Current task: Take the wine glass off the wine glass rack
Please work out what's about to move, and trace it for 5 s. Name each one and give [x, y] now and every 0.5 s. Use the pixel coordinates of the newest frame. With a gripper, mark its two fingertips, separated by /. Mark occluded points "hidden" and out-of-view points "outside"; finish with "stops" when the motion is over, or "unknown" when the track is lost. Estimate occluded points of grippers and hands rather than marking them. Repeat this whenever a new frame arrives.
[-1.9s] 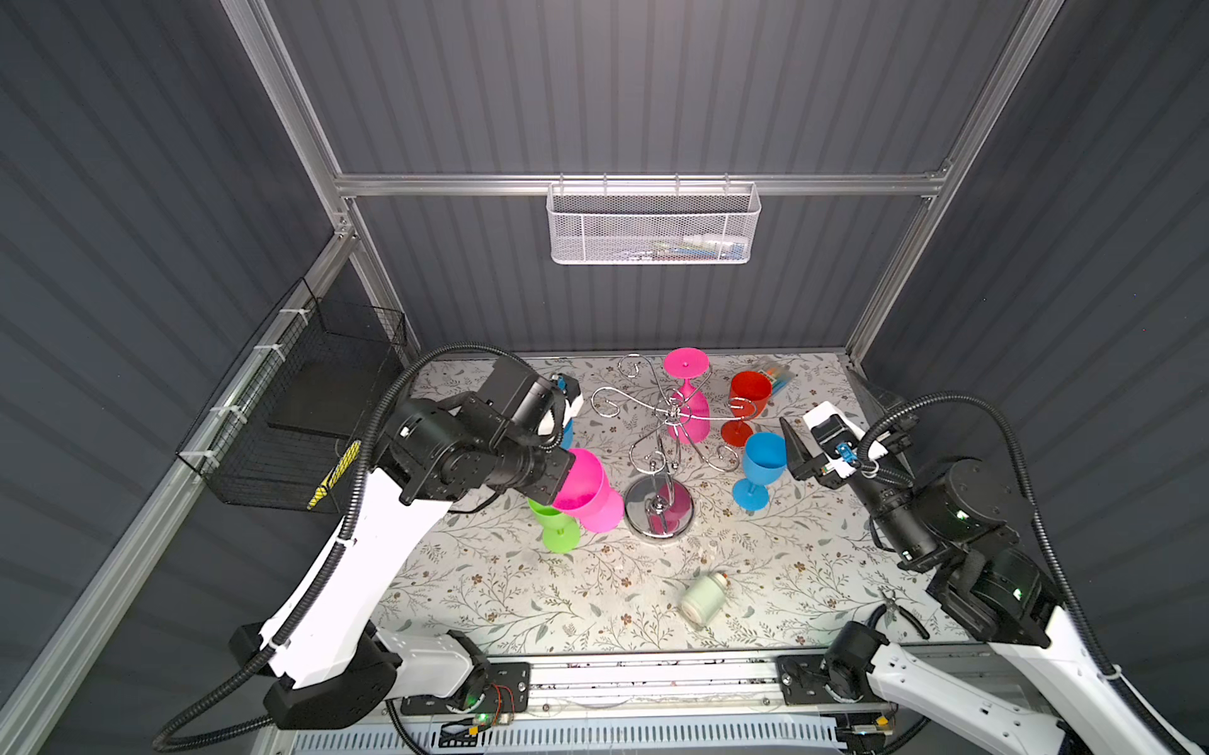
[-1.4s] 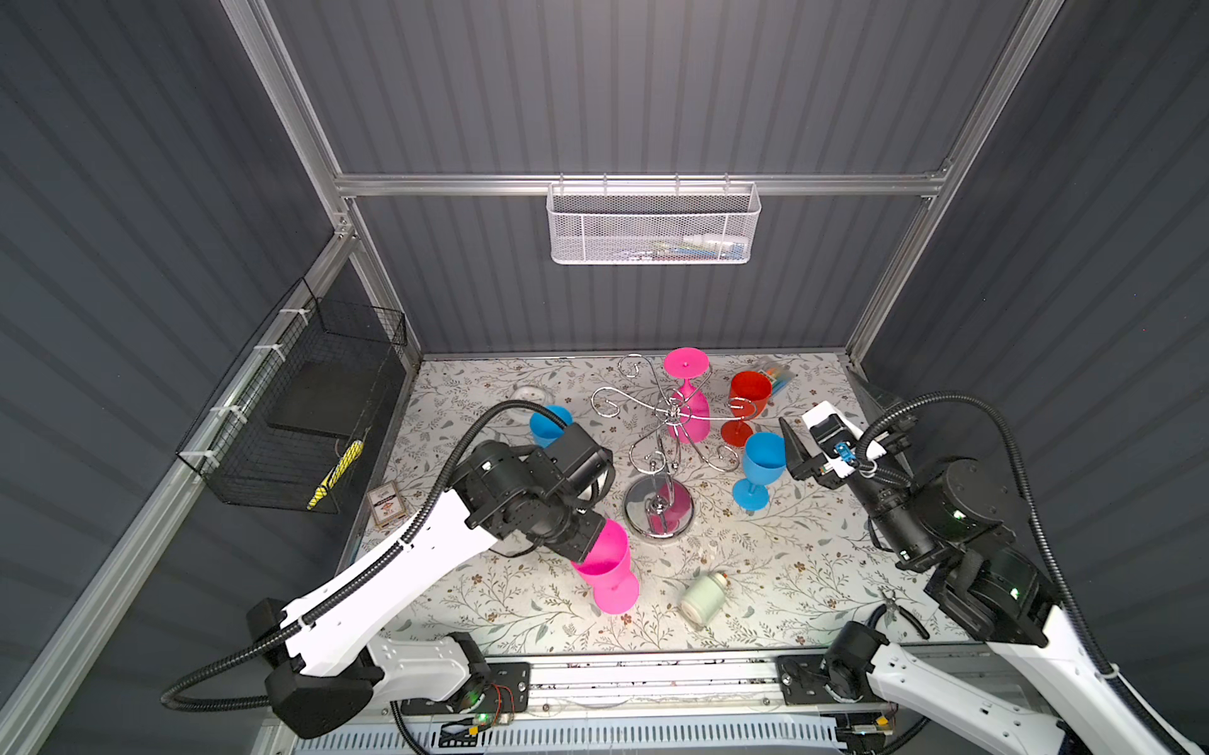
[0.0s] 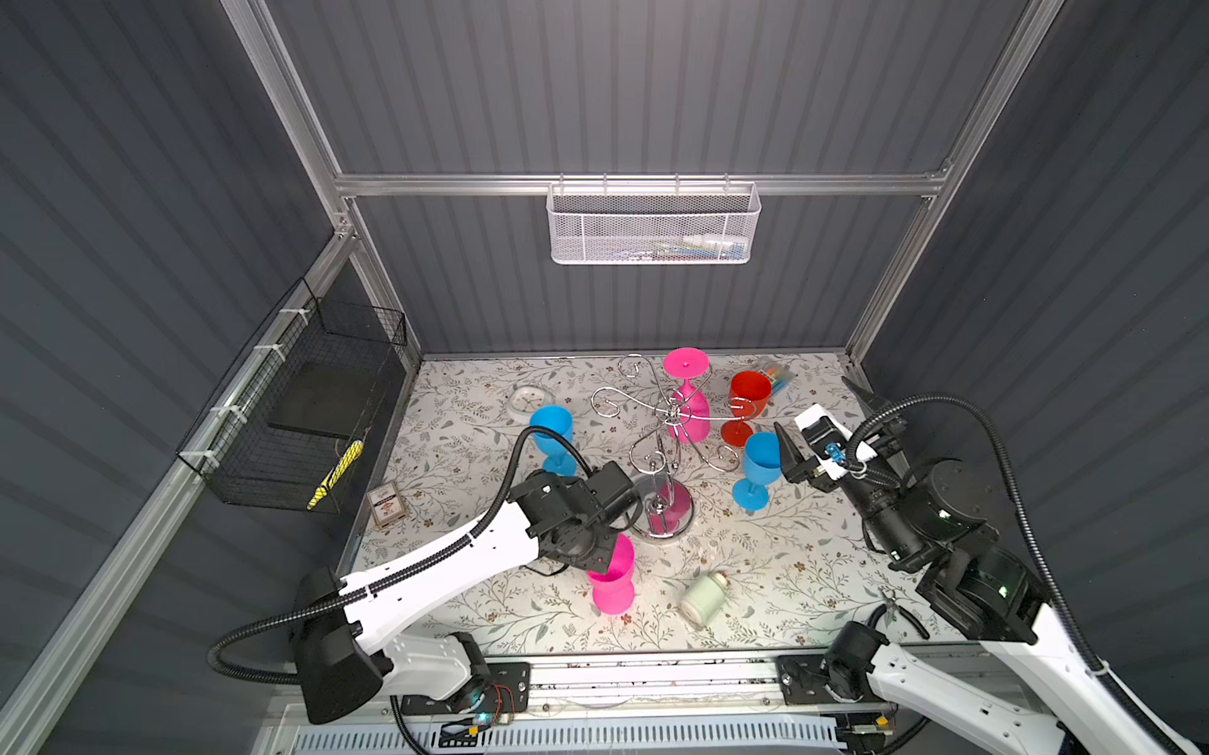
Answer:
robot's left gripper: [588, 552]/[590, 553] [582, 549]/[600, 555] [576, 495]/[605, 501] [554, 458]/[589, 464] [559, 451]/[597, 461] [563, 454]/[602, 463] stops
robot's right gripper: [778, 422]/[841, 378] [777, 422]/[841, 379] [791, 365]/[860, 338] [750, 324]/[772, 327] [714, 344]/[720, 353] [693, 347]/[698, 357] [686, 354]/[690, 361] [687, 354]/[690, 358] [689, 350]/[691, 353] [693, 344]/[694, 346] [701, 336]/[701, 337]

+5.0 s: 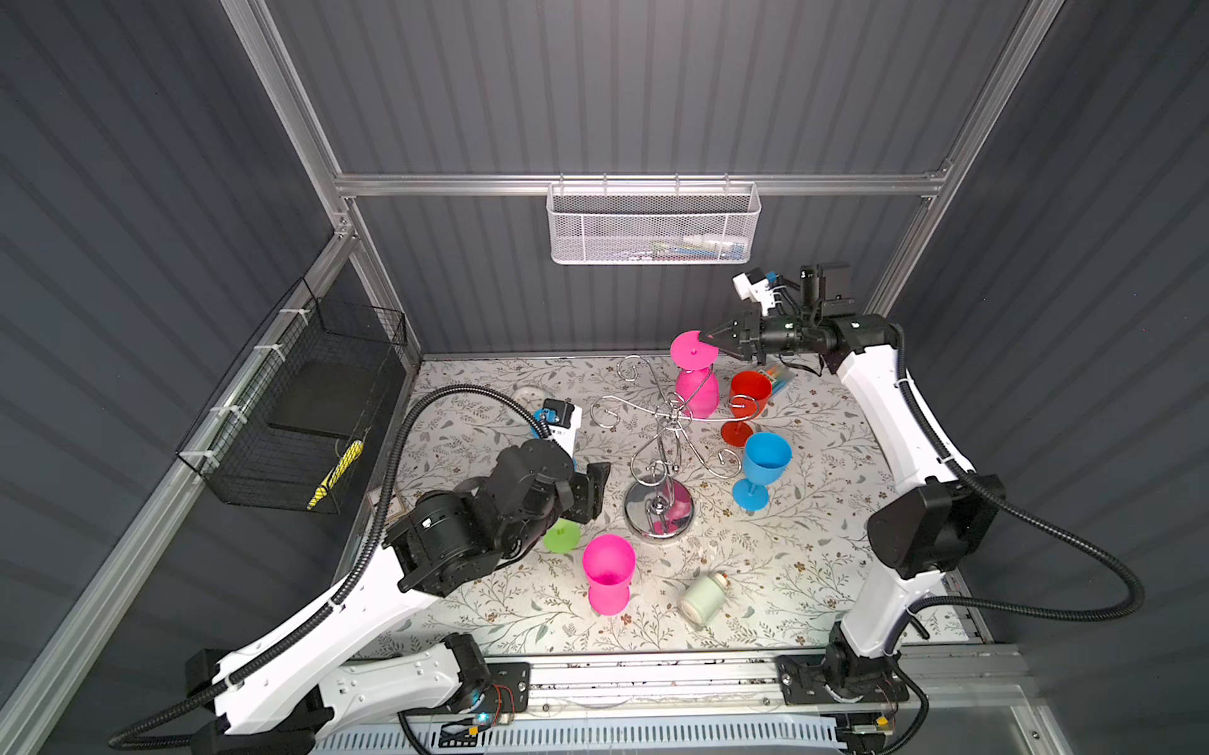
pink plastic wine glass: [695, 376] [705, 370] [701, 384] [684, 378] [695, 347] [718, 308] [776, 296] [805, 342] [782, 355] [759, 368] [763, 361]
robot's left gripper: [570, 458]/[609, 468] [572, 459]/[610, 468] [567, 462]/[605, 471] [562, 463]/[600, 471] [559, 465]/[597, 473] [568, 454]/[609, 463] [628, 397]/[676, 415] [678, 363]/[720, 380] [738, 393]/[765, 408] [759, 405]/[775, 413] [768, 417]/[771, 418]
robot's right gripper: [699, 337]/[700, 338] [712, 333]/[712, 334] [710, 347]/[710, 348] [689, 346]/[690, 348] [678, 322]/[678, 323] [727, 271]/[727, 272] [788, 298]/[788, 297] [803, 405]/[804, 401] [789, 444]/[790, 440] [764, 456]/[765, 452] [754, 450]/[755, 447]

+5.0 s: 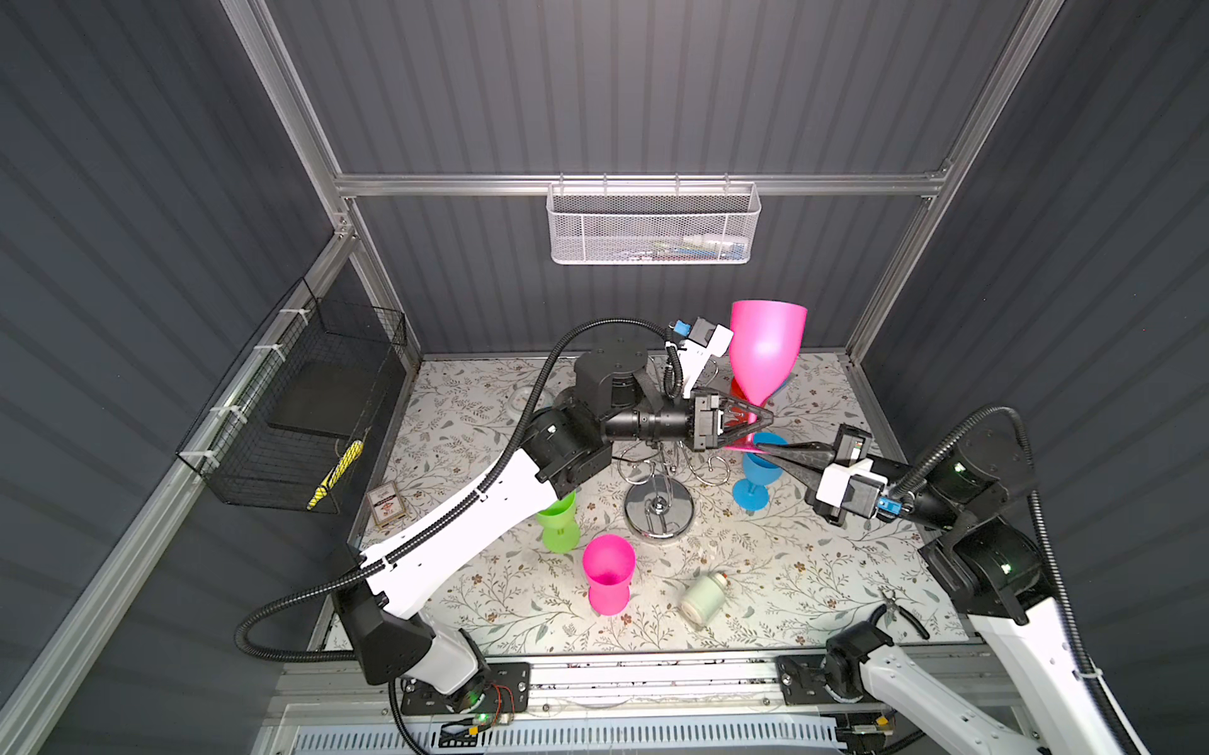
pink plastic wine glass: [763, 361] [749, 357] [686, 323] [679, 330] [687, 350] [693, 366] [713, 360] [831, 326] [861, 420] [818, 503] [771, 522]
robot's left gripper: [768, 417]/[771, 418] [752, 407]/[755, 409] [657, 361]/[662, 365] [639, 364]/[643, 370] [641, 358]/[643, 364] [646, 360]/[647, 366] [640, 345]/[653, 386] [589, 330]/[632, 393] [574, 340]/[622, 399] stops
robot's right gripper: [754, 450]/[755, 446] [746, 491]/[775, 412] [819, 387]/[880, 352] [770, 335]/[794, 330] [743, 360]/[754, 360] [731, 368]/[734, 369] [729, 362]/[730, 362] [860, 304]/[862, 304] [907, 423]/[910, 424] [847, 506]/[850, 506] [799, 514]/[801, 514]

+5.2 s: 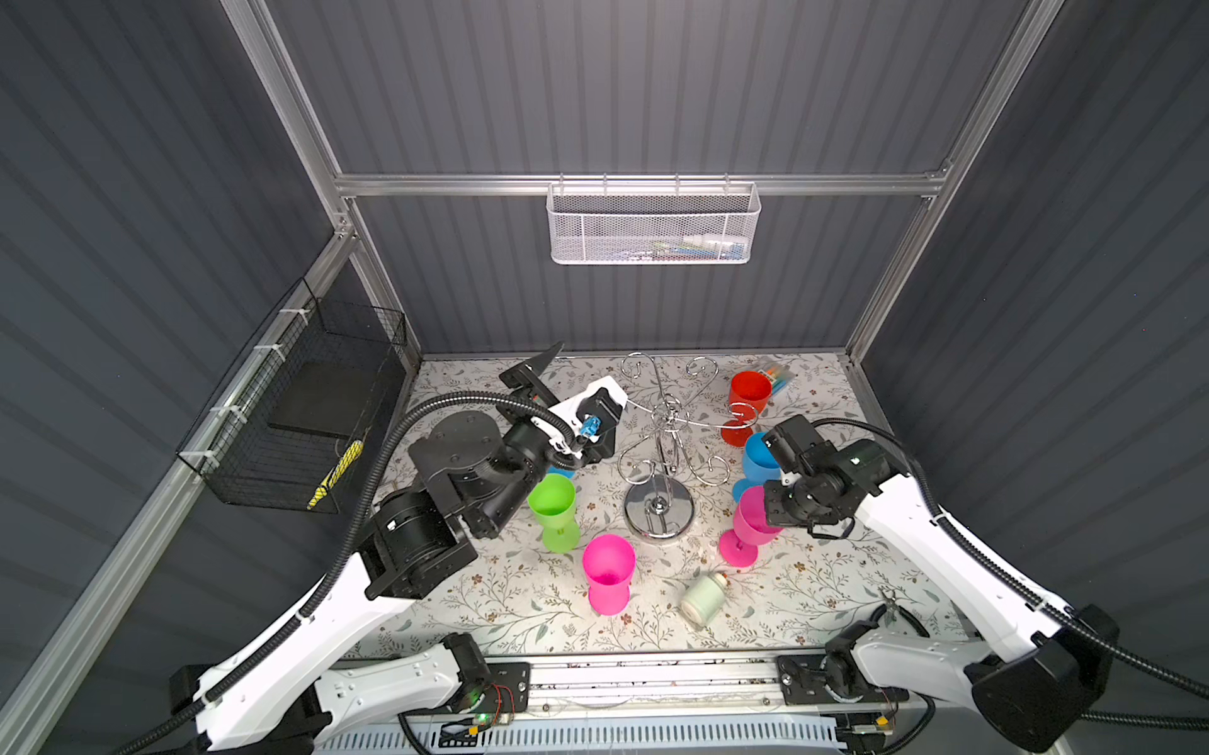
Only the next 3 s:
robot's left gripper: [565, 345]/[615, 403] [565, 346]/[615, 403] [563, 351]/[614, 406] [515, 355]/[580, 390] [433, 440]/[488, 438] [451, 486]/[499, 480] [464, 462]/[508, 458]
robot's right gripper: [781, 514]/[784, 514] [771, 517]/[774, 517] [744, 514]/[799, 515] [814, 441]/[876, 448] [851, 452]/[907, 473] [814, 467]/[859, 483] [794, 441]/[840, 449]

